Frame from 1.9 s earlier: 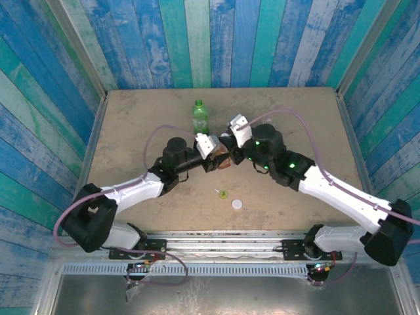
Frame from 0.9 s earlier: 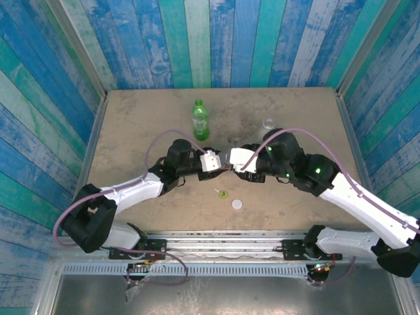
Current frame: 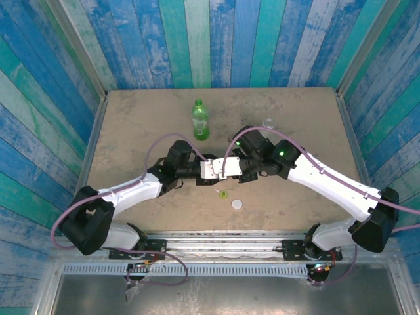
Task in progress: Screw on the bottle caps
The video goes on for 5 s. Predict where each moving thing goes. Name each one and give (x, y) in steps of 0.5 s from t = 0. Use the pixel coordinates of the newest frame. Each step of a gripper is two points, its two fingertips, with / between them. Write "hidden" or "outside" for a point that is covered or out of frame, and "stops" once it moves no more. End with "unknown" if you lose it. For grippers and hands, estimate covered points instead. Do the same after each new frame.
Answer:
robot's left gripper: (225, 163)/(226, 179) (225, 163)/(226, 179) (225, 161)/(226, 177) (224, 149)/(228, 165) (225, 155)/(227, 171) (224, 163)/(224, 179) (224, 164)/(224, 180) (222, 157)/(224, 173) (222, 154)/(224, 170) (223, 160)/(224, 176) (223, 162)/(223, 178)
robot's right gripper: (230, 172)/(228, 165) (230, 173)/(228, 163) (230, 170)/(229, 163) (228, 156)/(234, 152) (229, 162)/(235, 151) (229, 177)/(227, 163) (228, 176)/(227, 167) (225, 166)/(228, 160) (223, 164)/(232, 156) (228, 171)/(229, 156) (225, 172)/(225, 165)

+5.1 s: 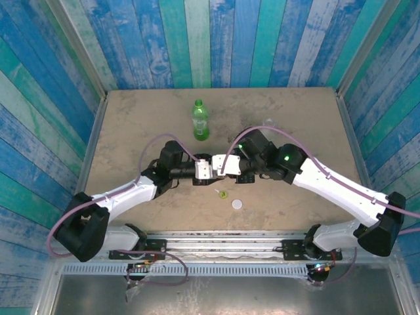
amber tea bottle: (220, 169) (220, 169) (221, 169) (221, 169) (221, 170) (221, 170) (221, 168) (220, 166) (220, 164) (220, 158) (223, 137)
white printed cap: hidden (225, 166) (225, 166) (224, 166) (224, 167) (222, 167) (224, 164) (225, 160) (225, 156) (225, 152) hidden
robot's left gripper: (223, 162)/(223, 178) (222, 162)/(223, 177) (224, 160)/(224, 176) (223, 162)/(223, 178) (223, 163)/(223, 179) (223, 164)/(223, 180) (222, 162)/(223, 177) (223, 155)/(224, 171) (224, 156)/(224, 172) (208, 149)/(219, 170) (183, 142)/(202, 155)
robot's right gripper: (226, 172)/(225, 165) (224, 170)/(227, 163) (225, 169)/(230, 162) (234, 172)/(237, 157) (224, 173)/(224, 161) (224, 171)/(224, 164) (223, 168)/(226, 161) (227, 168)/(234, 154) (217, 162)/(221, 154) (222, 148)/(228, 142) (224, 114)/(231, 112)

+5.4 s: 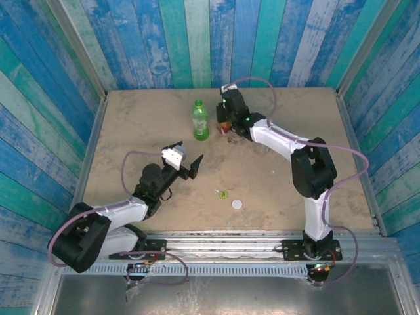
clear plastic bottle: (264, 138) (264, 138) (264, 138) (264, 138) (264, 138) (264, 141) (251, 147) (238, 153) (235, 155) (233, 155) (231, 158)
robot's left gripper: (183, 143)/(202, 155) (183, 144)/(202, 156) (187, 145)/(205, 158) (211, 146)/(226, 163) (216, 146)/(230, 165) (217, 147)/(231, 165) (224, 144)/(239, 161) (229, 140)/(244, 155) (231, 143)/(243, 155) (232, 145)/(241, 154) (228, 154)/(236, 165)
robot's right gripper: (220, 106)/(228, 104) (222, 103)/(233, 101) (219, 104)/(237, 99) (255, 112)/(276, 108) (261, 122)/(277, 119) (261, 124)/(270, 122) (249, 128)/(258, 126) (231, 138)/(240, 135) (230, 138)/(239, 135) (228, 139)/(240, 134) (236, 148)/(252, 138)

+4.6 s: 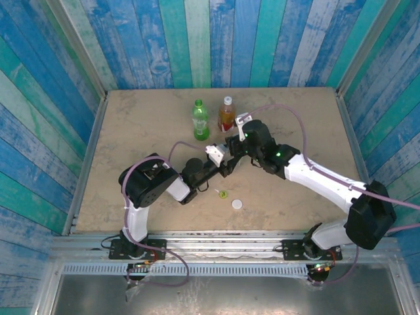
clear plastic bottle: (233, 156) (230, 159) (227, 162) stops
plain white cap: (237, 204) (237, 204) (237, 204) (237, 204) (237, 204) (237, 204) (235, 199) (232, 187) (230, 172) (228, 155) (227, 145)
robot's left gripper: (231, 145)/(241, 155) (226, 155)/(233, 166) (222, 158)/(228, 170) (222, 156)/(229, 168) stops
robot's right gripper: (227, 139)/(241, 133) (240, 156)/(256, 146) (238, 196)/(251, 183) (234, 210)/(246, 199) (234, 210)/(245, 201) (233, 209)/(243, 201) (233, 207)/(240, 201) (228, 194)/(235, 188) (228, 167)/(237, 162) (224, 149)/(232, 144) (223, 149)/(231, 144)

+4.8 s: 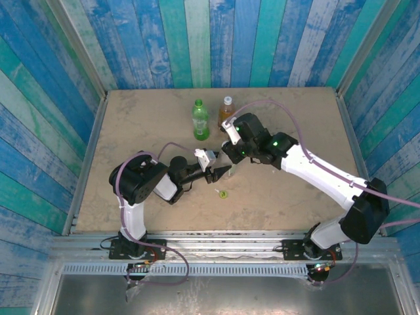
robot's right gripper: (223, 149)/(231, 143) (224, 150)/(232, 145) (224, 151)/(232, 145) (224, 151)/(232, 145) (222, 153)/(234, 143) (227, 146)/(234, 141) (229, 147)/(232, 145) (227, 148)/(238, 142) (232, 143)/(238, 140) (231, 148)/(234, 147) (236, 154)/(241, 152)

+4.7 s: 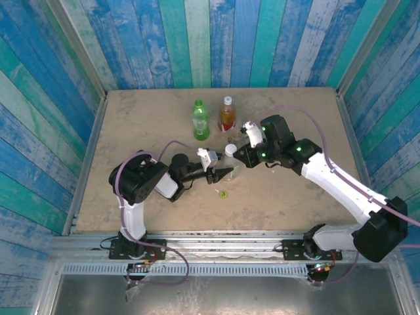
robot's right gripper: (234, 155)/(236, 154) (235, 144)/(240, 142) (235, 151)/(237, 150) (235, 150)/(241, 148) (234, 149)/(237, 148) (237, 152)/(245, 147) (226, 159)/(236, 147) (227, 155)/(233, 148) (227, 154)/(233, 148) (226, 154)/(234, 147) (234, 162)/(240, 147)

